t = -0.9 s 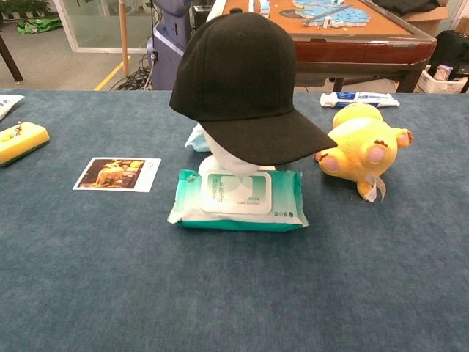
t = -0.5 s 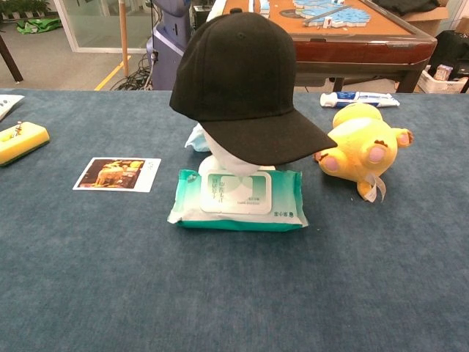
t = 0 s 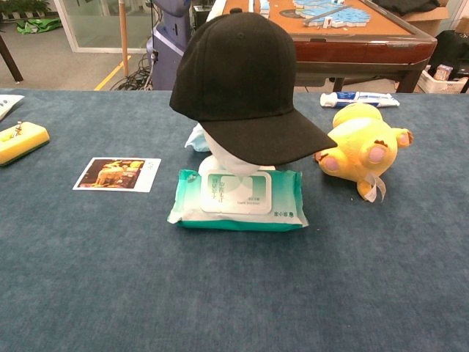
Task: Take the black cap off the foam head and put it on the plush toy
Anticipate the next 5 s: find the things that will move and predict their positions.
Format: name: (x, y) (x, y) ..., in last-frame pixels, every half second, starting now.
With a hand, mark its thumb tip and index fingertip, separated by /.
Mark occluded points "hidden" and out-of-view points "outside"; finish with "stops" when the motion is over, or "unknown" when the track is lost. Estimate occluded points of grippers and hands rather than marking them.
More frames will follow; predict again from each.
black baseball cap: (245, 89) (245, 89) (245, 89) (245, 89) (245, 89) (241, 84) (243, 80) (243, 65) (244, 46) (245, 26) (248, 0)
five-fingered robot hand: outside (411, 154)/(386, 99) (365, 162)/(339, 109) (333, 159)/(307, 110) (316, 153)/(293, 104) (308, 138)/(294, 98) (306, 117)/(299, 97) (301, 83)/(296, 70) (294, 47)/(291, 30) (289, 17)/(287, 0) (292, 0)/(290, 0)

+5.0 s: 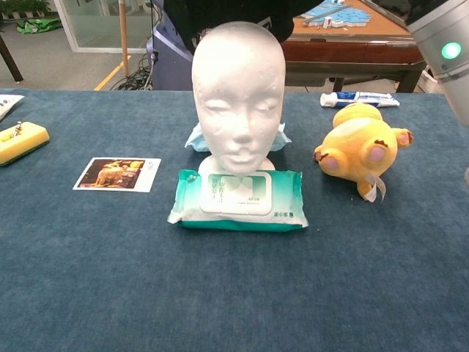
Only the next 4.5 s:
black baseball cap: (248, 0) (293, 0) (414, 0) (440, 33) (412, 72) (388, 90) (387, 105) (383, 121) stops
five-fingered robot hand: (292, 0)/(290, 0) outside outside outside (444, 45)/(443, 23) (424, 90)/(419, 54) (434, 125)/(413, 36) outside outside outside

